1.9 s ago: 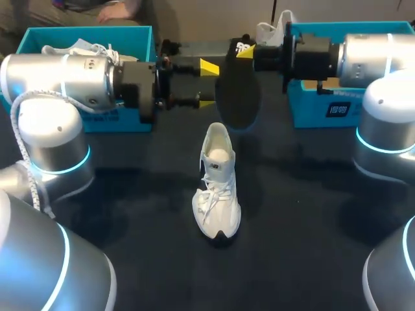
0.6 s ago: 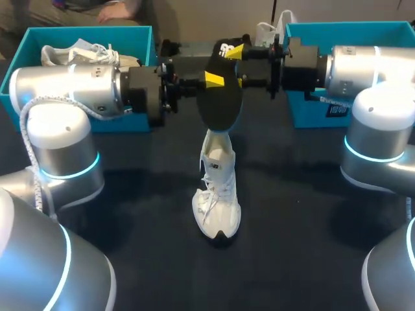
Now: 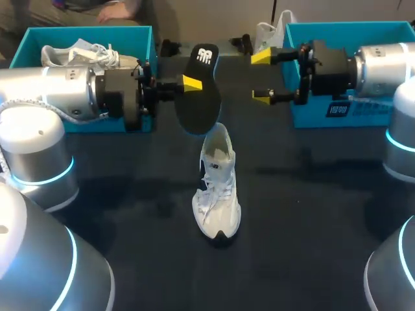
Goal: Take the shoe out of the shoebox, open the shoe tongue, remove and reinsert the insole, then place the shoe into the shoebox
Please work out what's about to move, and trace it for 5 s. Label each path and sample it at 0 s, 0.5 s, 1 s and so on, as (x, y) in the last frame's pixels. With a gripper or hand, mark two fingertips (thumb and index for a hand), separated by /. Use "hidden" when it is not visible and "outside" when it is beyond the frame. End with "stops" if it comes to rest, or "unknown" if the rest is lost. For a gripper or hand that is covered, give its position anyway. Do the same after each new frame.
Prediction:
black and blue insole: (199, 91) (193, 93) (192, 92) (190, 88) (186, 75) (187, 73) (189, 73) (192, 85) (200, 102) (209, 110) (217, 117)
human hand: (104, 9)/(97, 20) (104, 9)/(97, 20) (104, 9)/(97, 20) (104, 9)/(97, 20) (104, 9)/(97, 20) (104, 9)/(97, 20) (100, 9)/(92, 20) (89, 6)/(82, 17) (81, 5)/(76, 15) (83, 7)/(78, 17) (85, 8)/(79, 19)
robot's left gripper: (201, 87)/(201, 89) (195, 89)/(194, 90) (195, 90)/(195, 92) (192, 85)/(192, 88) (188, 76)/(188, 79) (189, 77)/(189, 79) (191, 73)/(191, 74) (192, 80)/(192, 80) (202, 92)/(202, 90) (209, 101)/(209, 99) (216, 103)/(216, 102)
robot's right gripper: (252, 63)/(253, 93) (272, 69)/(271, 98) stops

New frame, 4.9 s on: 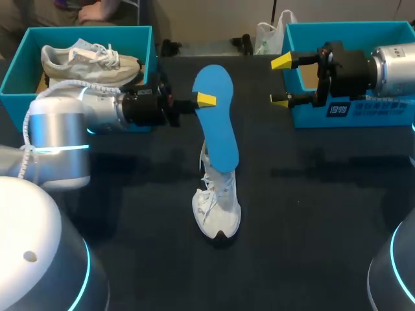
black and blue insole: (217, 117) (217, 116) (223, 110) (226, 107) stops
robot's left gripper: (216, 103)/(216, 102) (216, 101)/(216, 99) (221, 94)/(220, 92) (226, 90)/(226, 88) stops
robot's right gripper: (272, 68)/(271, 98) (271, 70)/(272, 99) (260, 70)/(270, 95) (244, 64)/(267, 87) (230, 59)/(262, 77) (225, 60)/(264, 72) (225, 70)/(265, 68) (204, 74)/(244, 66) (200, 78)/(241, 69) (201, 78)/(242, 69) (211, 75)/(252, 70)

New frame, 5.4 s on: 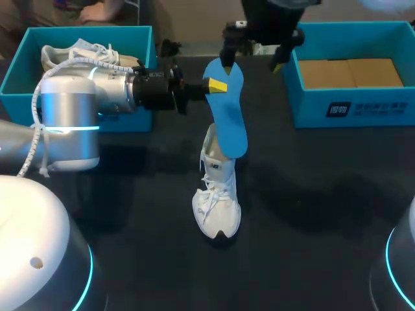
black and blue insole: (226, 106) (226, 106) (226, 106) (226, 106) (226, 106) (226, 106) (226, 106) (222, 87) (217, 71) (214, 62) (213, 61)
robot's left gripper: (226, 90)/(226, 88) (226, 90)/(226, 88) (226, 90)/(226, 88) (226, 90)/(226, 88) (226, 90)/(226, 88) (226, 90)/(226, 88) (226, 90)/(226, 88) (224, 81)/(224, 80) (217, 68)/(217, 68) (215, 68)/(215, 69) (215, 70)/(215, 71)
robot's right gripper: (230, 73)/(270, 71) (251, 71)/(288, 74) (263, 78)/(292, 87) (273, 85)/(290, 98) (277, 82)/(281, 100) (277, 85)/(280, 106) stops

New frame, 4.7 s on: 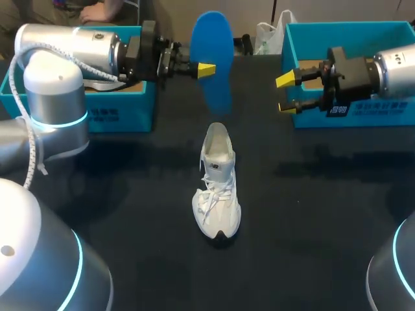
black and blue insole: (213, 60) (213, 62) (213, 70) (215, 76) (215, 76) (220, 82) (226, 84) (235, 84) (243, 84) (244, 84) (246, 85)
robot's left gripper: (215, 67)/(215, 69) (216, 70)/(216, 72) (215, 73)/(215, 75) (217, 75)/(217, 77) (217, 78)/(217, 79) (222, 83)/(222, 84) (225, 85)/(225, 86) (234, 84)/(234, 86) (244, 85)/(243, 86) stops
robot's right gripper: (277, 86)/(280, 107) (277, 86)/(279, 107) (277, 86)/(280, 107) (277, 86)/(280, 107) (277, 86)/(280, 107) (275, 87)/(278, 108) (260, 87)/(263, 107) (249, 92)/(251, 104) (244, 93)/(245, 102) (243, 95)/(244, 101) (244, 97)/(244, 98)

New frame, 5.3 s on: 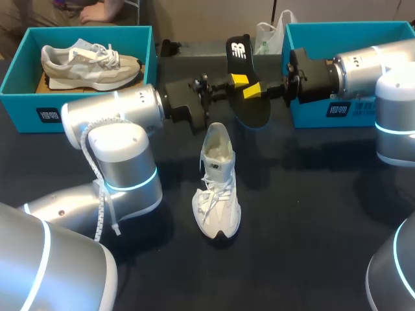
black and blue insole: (247, 85) (250, 86) (251, 84) (247, 76) (246, 71) (246, 71) (235, 74) (232, 76) (229, 79) (226, 82) (223, 84)
robot's left gripper: (247, 81)/(246, 86) (229, 64)/(226, 88) (203, 58)/(203, 92) (193, 70)/(192, 106) (191, 74)/(187, 110) (189, 83)/(183, 118) (184, 100)/(173, 133) (188, 119)/(177, 149) (192, 123)/(183, 153) stops
robot's right gripper: (244, 96)/(244, 97) (247, 98)/(247, 99) (248, 98)/(248, 98) (244, 95)/(244, 95) (243, 95)/(243, 94) (243, 96)/(243, 95) (233, 98)/(233, 97) (226, 100)/(226, 100) (224, 105)/(224, 105) stops

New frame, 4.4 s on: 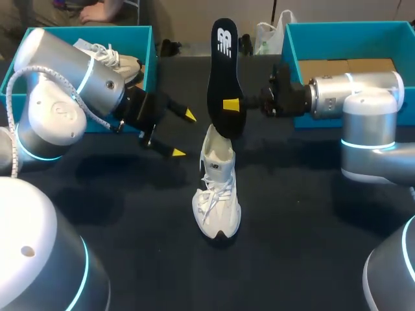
black and blue insole: (226, 81) (224, 84) (221, 87) (219, 91) (217, 95) (215, 101) (214, 108) (215, 117) (216, 123) stops
robot's left gripper: (193, 123)/(184, 153) (193, 124)/(184, 154) (200, 125)/(191, 155) stops
robot's right gripper: (223, 105)/(223, 104) (224, 105)/(223, 104) (219, 111)/(219, 111) (219, 116)/(219, 115) (214, 118)/(214, 118) (210, 123)/(210, 122) (212, 130)/(212, 130) (212, 140)/(212, 140) (213, 151)/(213, 150) (213, 145)/(214, 142) (214, 137)/(214, 136)

